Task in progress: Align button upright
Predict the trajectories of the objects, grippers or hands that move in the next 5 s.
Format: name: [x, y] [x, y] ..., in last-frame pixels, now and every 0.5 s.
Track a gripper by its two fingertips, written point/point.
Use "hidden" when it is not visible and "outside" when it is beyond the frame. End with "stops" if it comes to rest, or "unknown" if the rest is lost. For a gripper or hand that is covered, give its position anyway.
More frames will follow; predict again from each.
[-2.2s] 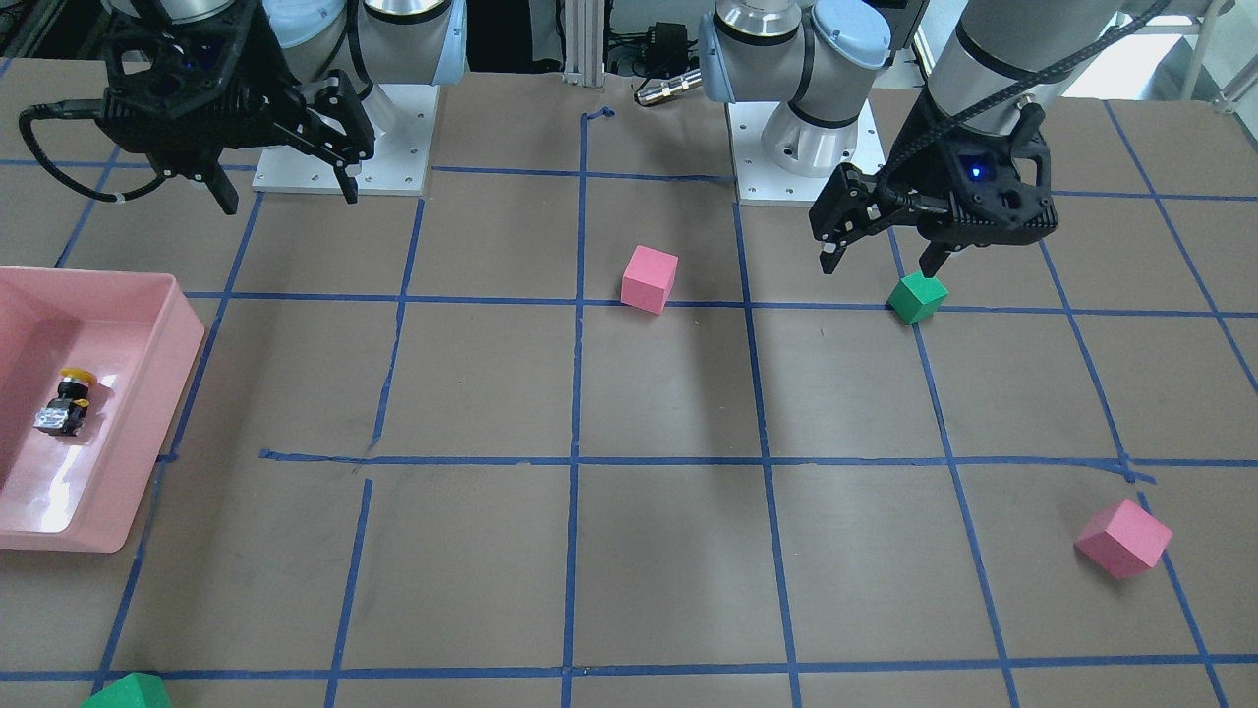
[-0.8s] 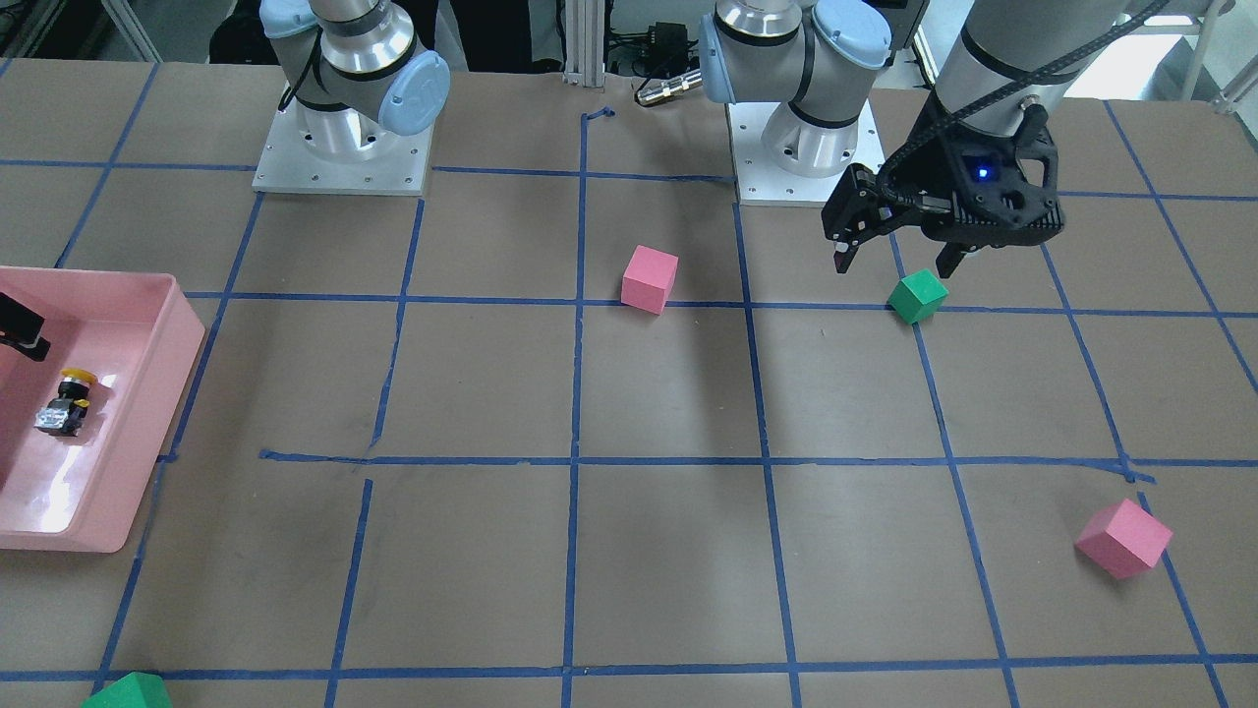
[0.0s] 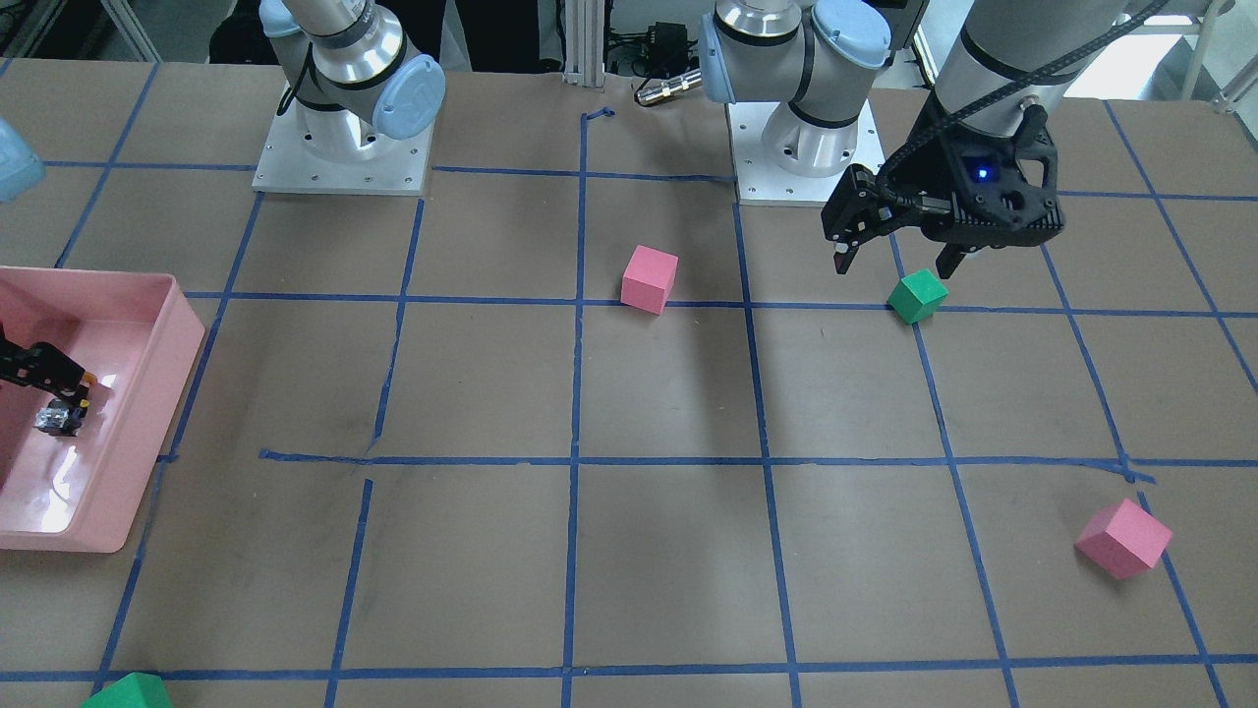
yellow-capped push button: [65, 403] [65, 403] [65, 403] [65, 403] [65, 404] [64, 405] [63, 406] [94, 411] [169, 421] [244, 431] [376, 436]
robot's right gripper: [75, 402]/outside [99, 407]/[25, 404] [108, 405]/[34, 405] [114, 402]/[41, 403] [115, 410]/[43, 411] [118, 411]/[48, 412] [105, 414]/[70, 414] [75, 415]/[38, 415] [13, 414]/outside [195, 436]/[148, 438] [489, 424]/[448, 429]

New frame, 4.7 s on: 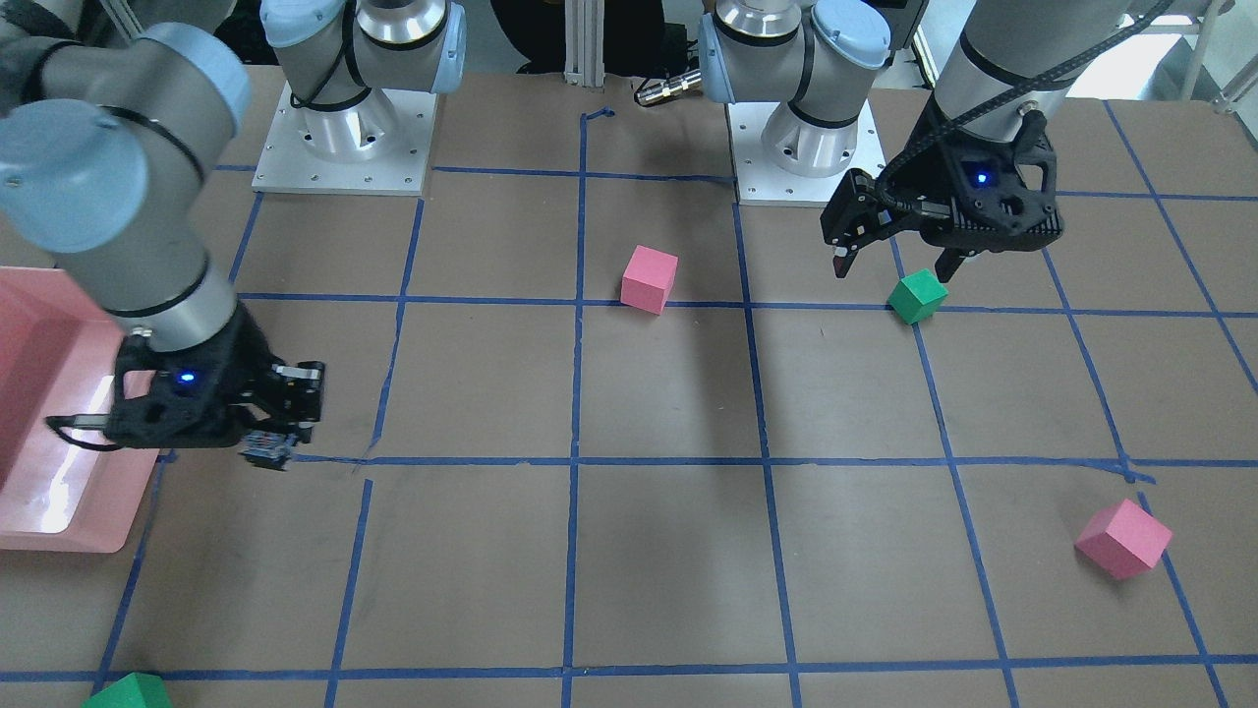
yellow-capped push button: [269, 435] [430, 437] [578, 439] [584, 446] stops
robot's left gripper: [933, 276]/[843, 271] [931, 277]/[842, 272] [930, 277]/[841, 272] [930, 277]/[841, 272] [929, 271]/[840, 266] [929, 267]/[840, 262] [933, 285]/[845, 278] [875, 335]/[792, 329] [764, 374]/[686, 368] [681, 405]/[604, 401] [641, 420]/[568, 421]
robot's right gripper: [303, 433]/[258, 434] [543, 423]/[504, 430] [594, 438]/[560, 448] [606, 449]/[573, 459] [612, 439]/[566, 456] [607, 419]/[535, 446] [484, 353]/[392, 373] [390, 276]/[280, 290] [320, 280]/[207, 288] [328, 276]/[216, 285] [331, 278]/[219, 288]

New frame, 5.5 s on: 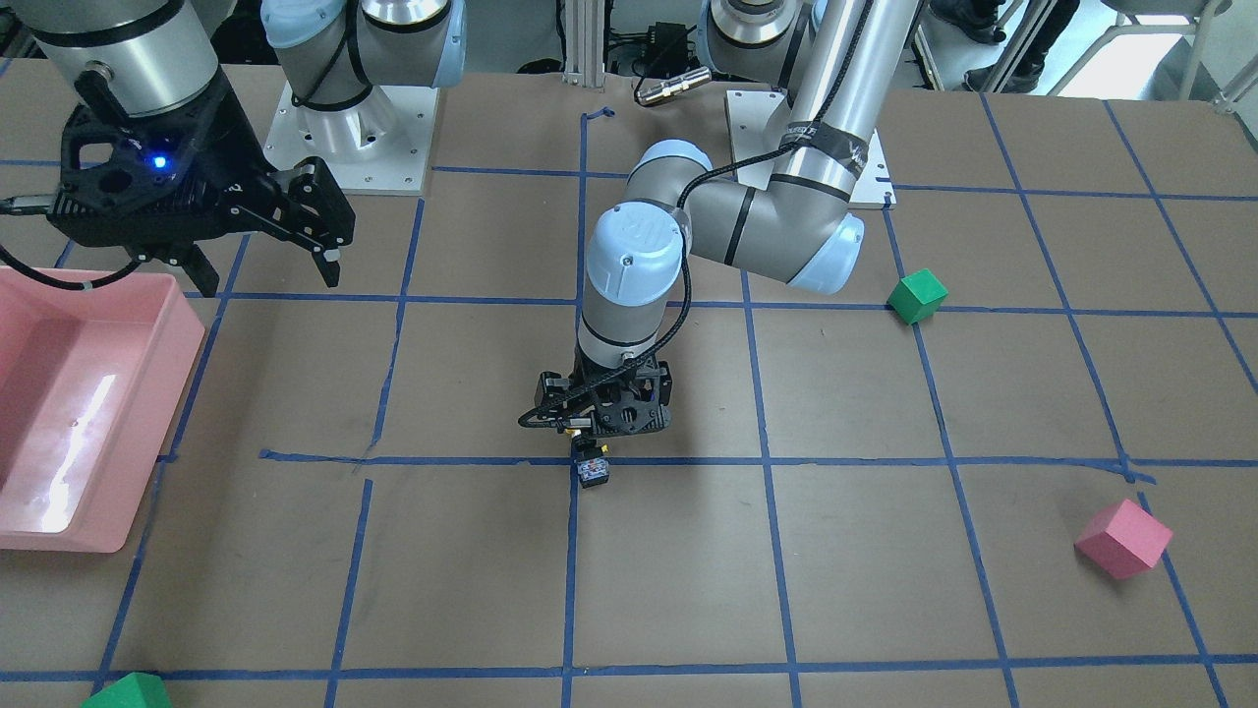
yellow-capped push button: [590, 454] [590, 454] [590, 454] [581, 442] [571, 427] [573, 426] [576, 427] [576, 416] [576, 404] stops
robot's left gripper: [629, 424]/[560, 431] [626, 434]/[559, 442] [614, 439]/[564, 446] [589, 437]/[561, 442] [572, 415]/[546, 425] [553, 405]/[536, 425] [562, 407]/[552, 432] [573, 388]/[566, 413] [572, 379]/[566, 405] [565, 373]/[559, 400] [561, 377]/[556, 404]

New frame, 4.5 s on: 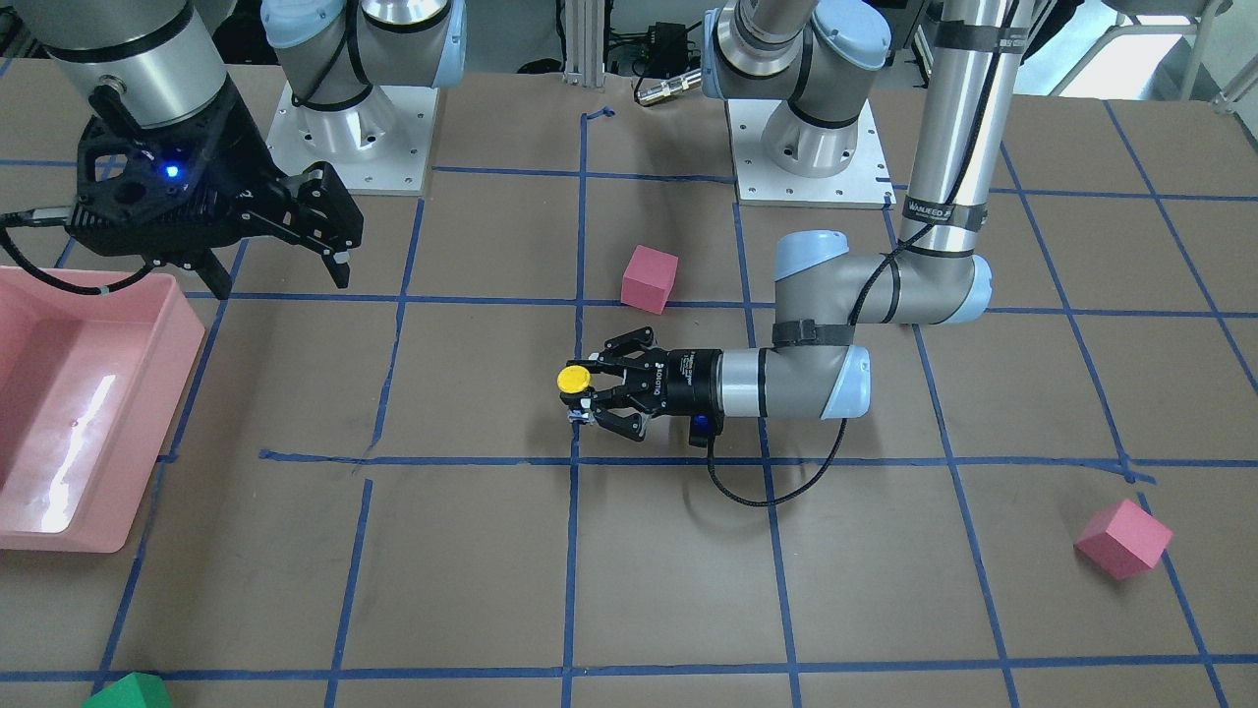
robot's left gripper: [565, 373]/[559, 400] [561, 377]/[556, 404] [562, 380]/[557, 407] [567, 372]/[559, 414] [581, 377]/[572, 433] [628, 396]/[619, 469] [726, 424]/[697, 479] [861, 401]/[787, 416] [911, 332]/[824, 335] [930, 275]/[841, 278] [933, 261]/[843, 263]
robot's right gripper: [342, 280]/[233, 290] [343, 281]/[236, 292] [345, 282]/[239, 293] [347, 283]/[241, 294] [348, 284]/[243, 294] [350, 286]/[245, 297] [353, 284]/[248, 295] [389, 280]/[286, 288] stops

